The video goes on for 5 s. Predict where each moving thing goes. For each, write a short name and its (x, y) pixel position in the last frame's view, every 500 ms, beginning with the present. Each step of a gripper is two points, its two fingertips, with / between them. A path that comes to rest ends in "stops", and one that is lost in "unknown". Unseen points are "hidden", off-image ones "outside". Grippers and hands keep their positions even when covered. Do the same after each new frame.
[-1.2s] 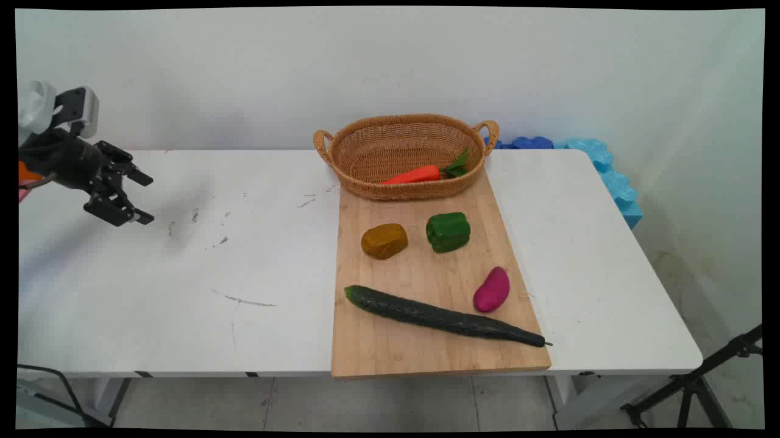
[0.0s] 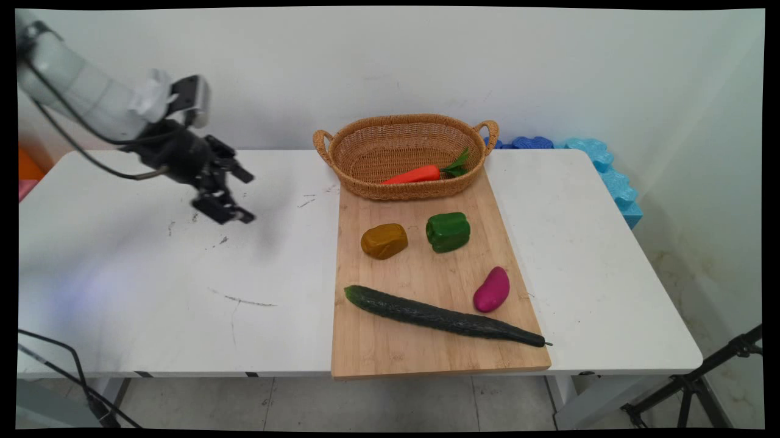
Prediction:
brown potato: (384, 241) (384, 241) (384, 241) (384, 240) (386, 238) (388, 236) (394, 218) (400, 176) (394, 144) (385, 139) (385, 153)
black robot gripper: (252, 219)/(252, 178) (322, 225)/(313, 187) (365, 238)/(351, 202) (385, 250)/(370, 216) (390, 248)/(376, 218) (394, 245)/(382, 220) (401, 228)/(389, 204) (406, 187)/(393, 163) (400, 155)/(389, 133) (390, 150)/(381, 128) (391, 162)/(382, 141)

